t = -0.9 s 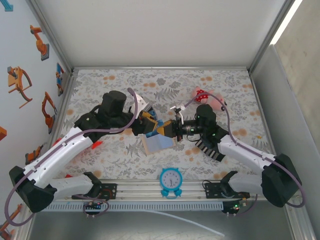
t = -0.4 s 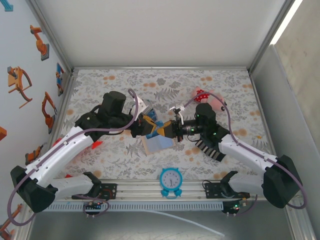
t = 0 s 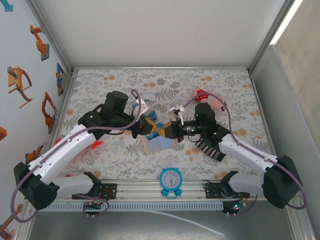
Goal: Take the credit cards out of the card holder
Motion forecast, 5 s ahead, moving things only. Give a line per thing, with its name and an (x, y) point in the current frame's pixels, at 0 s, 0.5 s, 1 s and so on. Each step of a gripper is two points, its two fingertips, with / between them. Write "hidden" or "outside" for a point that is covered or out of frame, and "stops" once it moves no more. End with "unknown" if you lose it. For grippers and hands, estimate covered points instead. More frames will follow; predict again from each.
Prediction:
blue credit card: (154, 131) (150, 124) (147, 115) (147, 116) stops
robot's left gripper: (156, 127)/(156, 127) (150, 122)/(150, 122) (146, 108)/(146, 109) (148, 108)/(148, 109) (148, 113)/(148, 113) (149, 114)/(149, 115) (148, 113)/(150, 117) (147, 103)/(150, 108) (135, 98)/(143, 108) (113, 98)/(130, 109) (86, 109)/(106, 109)
robot's right gripper: (158, 131)/(158, 131) (161, 132)/(165, 125) (166, 128)/(178, 120) (170, 125)/(184, 118) (170, 125)/(184, 119) (170, 125)/(184, 119) (170, 125)/(184, 119) (170, 124)/(184, 118) (177, 120)/(193, 115) (183, 118)/(200, 114) (196, 123)/(215, 121)

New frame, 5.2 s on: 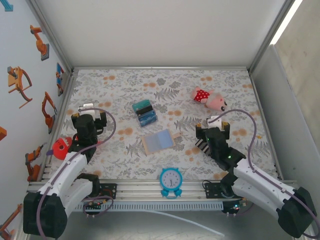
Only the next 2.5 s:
robot's left gripper: (79, 113)/(99, 110) (83, 115)/(101, 112) (88, 114)/(105, 112) stops
robot's right gripper: (201, 124)/(220, 123) (218, 115)/(238, 119) (223, 114)/(242, 118) (219, 116)/(236, 119) (218, 109)/(235, 111) (218, 110)/(235, 112)

